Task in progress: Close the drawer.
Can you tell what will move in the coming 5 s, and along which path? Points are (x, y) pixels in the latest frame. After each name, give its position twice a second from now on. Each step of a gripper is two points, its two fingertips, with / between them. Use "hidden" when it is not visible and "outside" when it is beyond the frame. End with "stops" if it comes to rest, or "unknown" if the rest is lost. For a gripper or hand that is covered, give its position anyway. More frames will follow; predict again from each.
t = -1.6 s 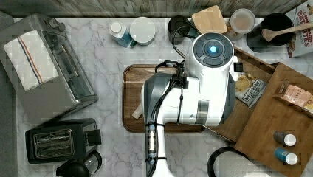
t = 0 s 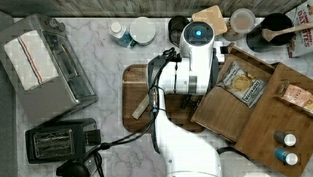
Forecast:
wooden drawer with black handle: (233, 94) (233, 94) (233, 94) (233, 94) (233, 94) (243, 99) (258, 107) (272, 114) (275, 116) stops
gripper: (194, 71)/(191, 68) (195, 68)/(191, 65) (191, 62)/(188, 60) (189, 64)/(186, 62) (190, 71)/(187, 69) (203, 76)/(200, 74) (225, 85)/(221, 84) (239, 93)/(236, 92) (242, 95)/(239, 93) stops

